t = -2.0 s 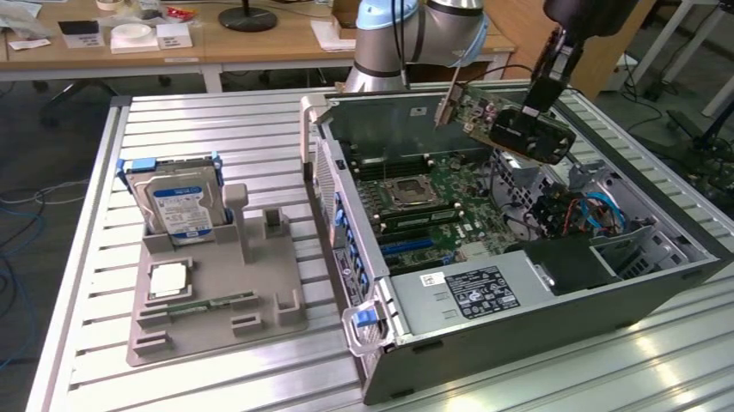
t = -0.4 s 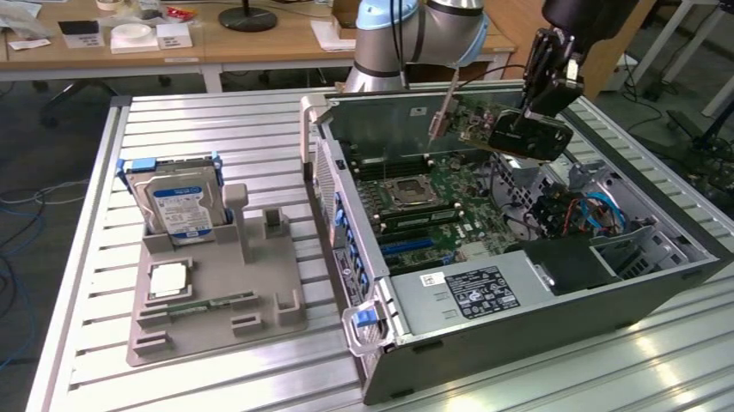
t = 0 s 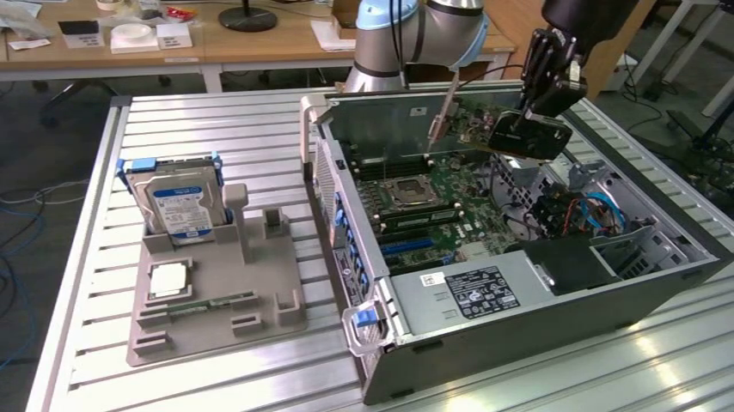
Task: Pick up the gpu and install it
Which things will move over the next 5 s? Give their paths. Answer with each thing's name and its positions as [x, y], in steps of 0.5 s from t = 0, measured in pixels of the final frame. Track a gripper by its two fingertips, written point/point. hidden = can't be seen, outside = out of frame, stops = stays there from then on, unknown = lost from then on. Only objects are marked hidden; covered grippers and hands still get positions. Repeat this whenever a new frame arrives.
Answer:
graphics card with black heatsink: [501, 127] [501, 129] [500, 130] [500, 132] [501, 134] [501, 136] [501, 138] [499, 138] [498, 140] stops
black two-finger gripper: [516, 127]/[520, 121] [516, 128]/[519, 122] [516, 129]/[519, 123] [517, 131]/[518, 125] [517, 132]/[518, 127] [518, 134]/[518, 128] [518, 135]/[518, 130] [516, 136]/[516, 130] [515, 137]/[515, 132] stops

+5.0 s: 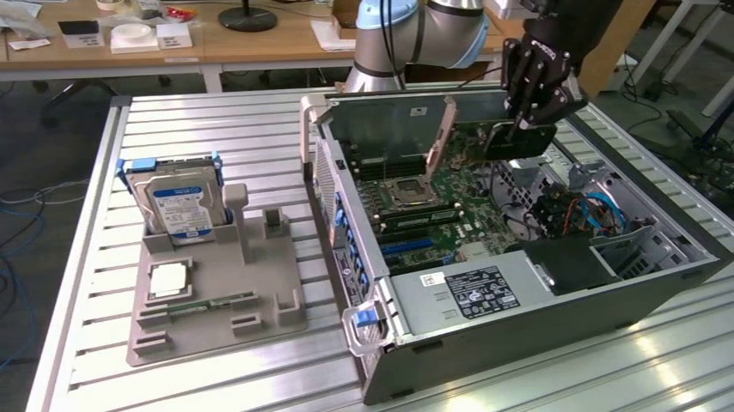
graphics card with black heatsink: [493, 142] [491, 142] [491, 142] [491, 143] [491, 143] [490, 144] [489, 146] [488, 148] [485, 151] [483, 154] [481, 157]
black two-finger gripper: [509, 138]/[509, 133] [507, 140]/[507, 134] [507, 140]/[507, 134] [507, 141]/[507, 135] [507, 141]/[507, 135] [506, 142]/[506, 136] [505, 143]/[505, 138] [504, 145]/[504, 140] [502, 149]/[502, 143] [499, 152]/[499, 146] [497, 155]/[497, 149]

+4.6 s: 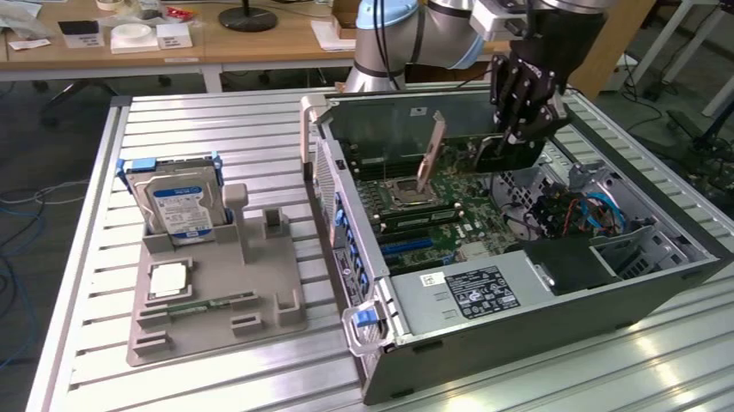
graphics card with black heatsink: [483, 154] [481, 158] [479, 161] [476, 163] [473, 165] [470, 168] [469, 169] [468, 169] stops
black two-finger gripper: [499, 152]/[499, 147] [497, 155]/[497, 150] [495, 158]/[495, 153] [492, 161]/[492, 155] [489, 163]/[489, 157] [486, 165]/[486, 160] [485, 167]/[485, 161] [484, 168]/[484, 162] stops

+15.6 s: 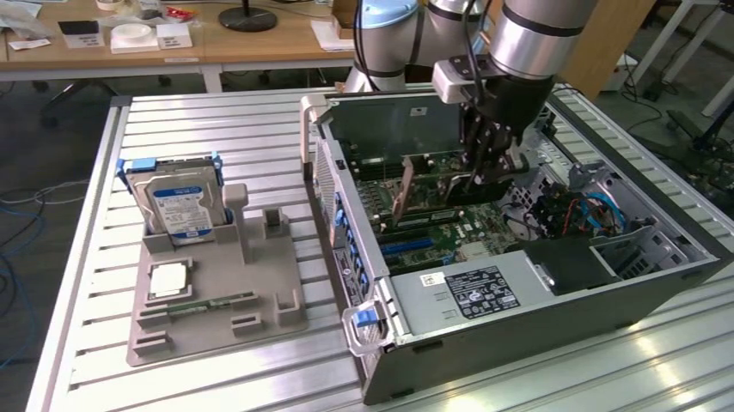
graphics card with black heatsink: [451, 192] [449, 194] [447, 195] [444, 196] [442, 198] [441, 199] [440, 200] [438, 202] [436, 205] stops
black two-finger gripper: [466, 192]/[466, 187] [464, 194]/[464, 189] [462, 196]/[462, 190] [460, 198]/[460, 192] [456, 200]/[456, 195] [455, 201]/[455, 195] [454, 202]/[454, 197] [452, 205]/[452, 199] [450, 207]/[450, 201] stops

